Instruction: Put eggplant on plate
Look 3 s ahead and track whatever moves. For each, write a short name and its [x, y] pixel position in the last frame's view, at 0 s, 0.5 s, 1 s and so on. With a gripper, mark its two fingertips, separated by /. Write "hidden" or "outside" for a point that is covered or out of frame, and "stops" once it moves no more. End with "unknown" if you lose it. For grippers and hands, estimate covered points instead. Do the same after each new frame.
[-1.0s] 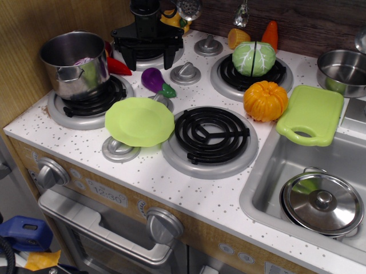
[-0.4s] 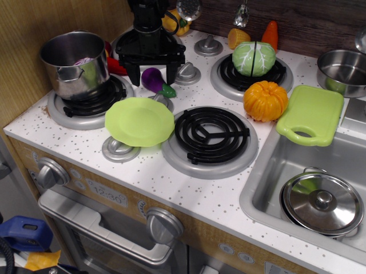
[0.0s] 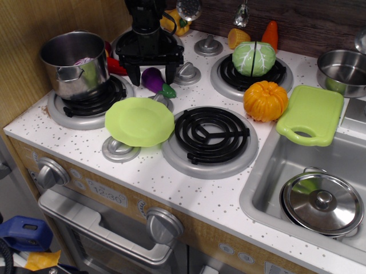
purple toy eggplant: [157, 82] [158, 81] [157, 81] [152, 77] [143, 75] [137, 86] [138, 100]
black robot gripper: [137, 86]/[169, 84] [140, 82]/[169, 81] [140, 81]/[167, 79] [133, 75]/[162, 74] [122, 73]/[153, 73] [114, 83]/[147, 83] [114, 99]/[148, 96]

